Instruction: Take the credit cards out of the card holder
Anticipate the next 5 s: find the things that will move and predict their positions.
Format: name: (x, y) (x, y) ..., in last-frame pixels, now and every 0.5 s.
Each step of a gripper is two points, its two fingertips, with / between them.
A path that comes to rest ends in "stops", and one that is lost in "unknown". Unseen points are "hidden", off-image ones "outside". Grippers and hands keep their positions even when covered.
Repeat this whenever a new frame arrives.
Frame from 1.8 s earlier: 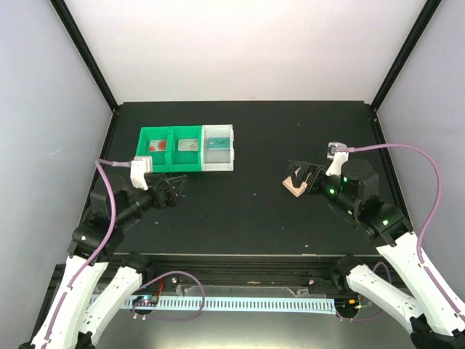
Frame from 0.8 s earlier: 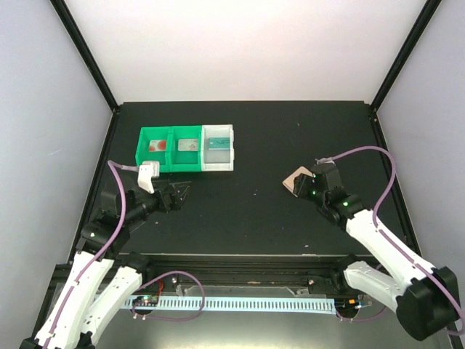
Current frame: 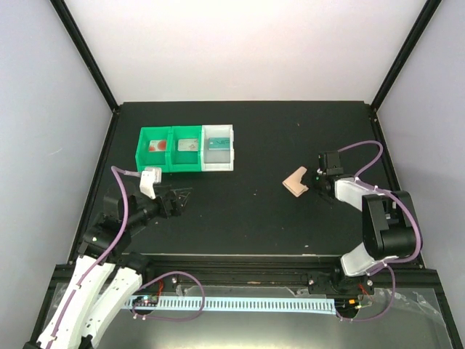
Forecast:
tan card holder: (298, 182) (295, 181) (287, 182) (279, 184) (278, 185) (277, 185) (266, 189) (242, 204) (233, 212) (228, 215) (233, 214)
robot's left gripper: (171, 188)/(192, 190) (171, 189)/(192, 191) (171, 190)/(192, 191) (170, 191)/(191, 192) (170, 191)/(191, 191) (172, 192)/(193, 192) (176, 192)/(197, 192) (176, 193)/(196, 192) (187, 207)/(202, 203) (201, 213)/(210, 210) (217, 221)/(224, 219)
robot's right gripper: (303, 177)/(313, 183) (298, 176)/(308, 180) (286, 180)/(296, 182) (275, 187)/(285, 186) (273, 174)/(288, 173) (271, 174)/(292, 173) (258, 179)/(276, 176) (236, 195)/(250, 189) (224, 203)/(237, 198) (238, 204)/(251, 203) (241, 206)/(253, 206)

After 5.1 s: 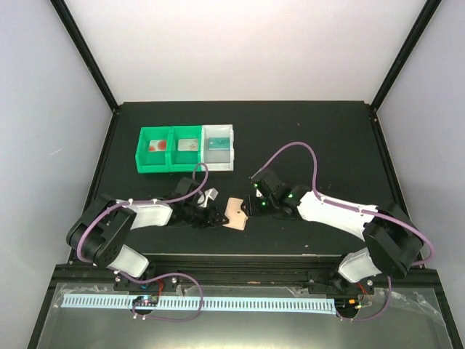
tan card holder: (236, 214) (240, 213) (240, 213) (240, 213) (240, 213) (240, 213) (236, 215) (227, 215) (224, 214) (220, 214) (217, 213)
robot's left gripper: (222, 223)/(228, 222) (222, 219)/(232, 218) (188, 192)/(210, 193) (173, 195)/(196, 195) (173, 201)/(196, 200) (175, 207)/(198, 204) (178, 209)/(199, 206) (186, 218)/(204, 214) (198, 220)/(214, 216) (205, 223)/(220, 219) (205, 223)/(217, 220)
robot's right gripper: (242, 207)/(254, 206) (241, 209)/(250, 208) (234, 206)/(242, 204) (236, 211)/(245, 208) (238, 214)/(243, 212) (239, 213)/(243, 211) (239, 212)/(239, 212) (232, 210)/(232, 210) (232, 211)/(232, 211) (224, 207)/(224, 207) (222, 207)/(222, 207)

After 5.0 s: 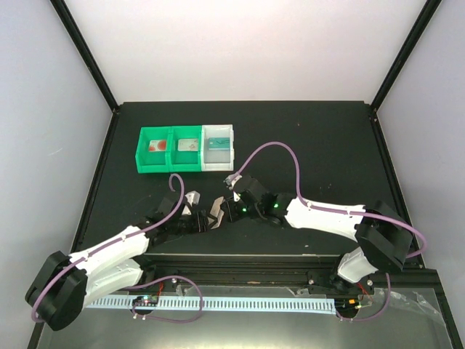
tan card holder: (217, 213) (217, 213) (219, 214) (220, 214) (222, 214) (226, 216) (230, 217) (230, 217) (235, 217) stops
robot's left gripper: (204, 223)/(217, 220) (202, 222)/(214, 220) (204, 216)/(216, 214) (206, 218)/(221, 216) (209, 217)/(222, 215) (211, 216)/(223, 215) (212, 217)/(224, 215) (210, 217)/(222, 215) (216, 218)/(226, 217) (229, 212)/(237, 211) (238, 210)/(245, 209)
robot's right gripper: (222, 207)/(222, 207) (225, 208)/(225, 208) (227, 206)/(227, 206) (227, 204)/(227, 204) (231, 204)/(231, 204) (235, 202)/(235, 202) (234, 200)/(234, 200) (246, 203)/(246, 203) (262, 211)/(263, 210) (268, 215)/(271, 215) (261, 204)/(267, 204)

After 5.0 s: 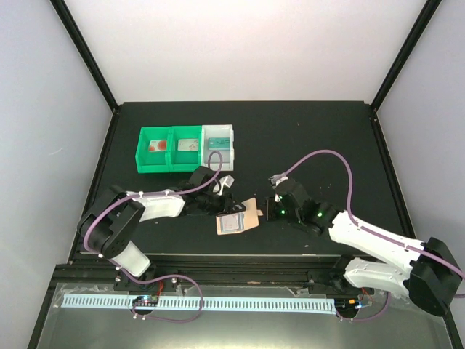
robot's left gripper: (238, 210)/(245, 209) (225, 210)/(232, 208) (220, 221)/(226, 219) (220, 221)/(226, 220) (220, 221)/(225, 220) (219, 221)/(224, 220) (219, 221)/(224, 220) (223, 218)/(228, 217) stops
robot's right gripper: (259, 204)/(264, 203) (243, 212)/(248, 212) (246, 221)/(250, 221) (237, 216)/(242, 216) (236, 218)/(240, 218) (239, 219)/(240, 219) stops

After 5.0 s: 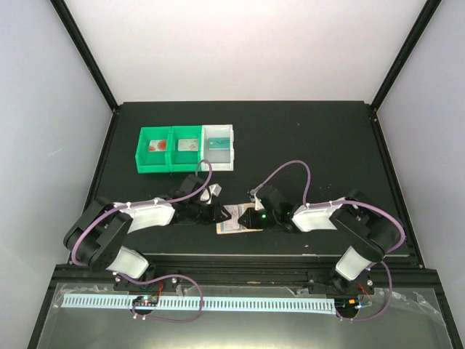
white floral credit card: (231, 218) (231, 217) (230, 217) (230, 217) (231, 217) (235, 221) (237, 223) (238, 223) (236, 223) (238, 225) (240, 225)
robot's left gripper: (224, 218)/(230, 217) (224, 218)/(229, 217) (222, 218)/(228, 217) (222, 218)/(229, 217) (218, 222)/(227, 220) (217, 228)/(224, 226) (219, 223)/(226, 221) (222, 224)/(227, 222) (228, 220)/(231, 219) (224, 218)/(228, 218) (222, 219)/(226, 219)
robot's right gripper: (239, 221)/(241, 221) (245, 219)/(246, 219) (238, 219)/(242, 219) (238, 219)/(240, 219) (244, 220)/(244, 220) (246, 228)/(247, 228) (247, 226)/(250, 226) (242, 225)/(246, 224) (241, 225)/(243, 224) (245, 227)/(245, 227) (248, 227)/(248, 227)

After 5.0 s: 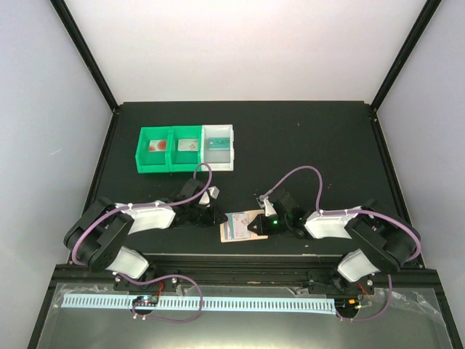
white floral credit card: (240, 225) (240, 225) (242, 225) (244, 225) (250, 218) (249, 204) (245, 192) (242, 192) (242, 203) (242, 216) (241, 220)
robot's left gripper: (222, 219)/(226, 219) (223, 217)/(228, 217) (228, 217)/(233, 216) (230, 217)/(234, 217) (228, 217)/(234, 216) (228, 204)/(237, 203) (231, 204)/(236, 200) (236, 196)/(236, 196) (234, 207)/(235, 207) (231, 222)/(232, 222) (231, 221)/(231, 223)
robot's right gripper: (248, 228)/(249, 228) (249, 227)/(251, 227) (246, 227)/(248, 227) (251, 225)/(251, 225) (256, 218)/(257, 218) (255, 207)/(255, 207) (252, 194)/(252, 194) (249, 195)/(250, 195) (253, 188)/(257, 186) (247, 205)/(252, 201) (244, 207)/(244, 207)

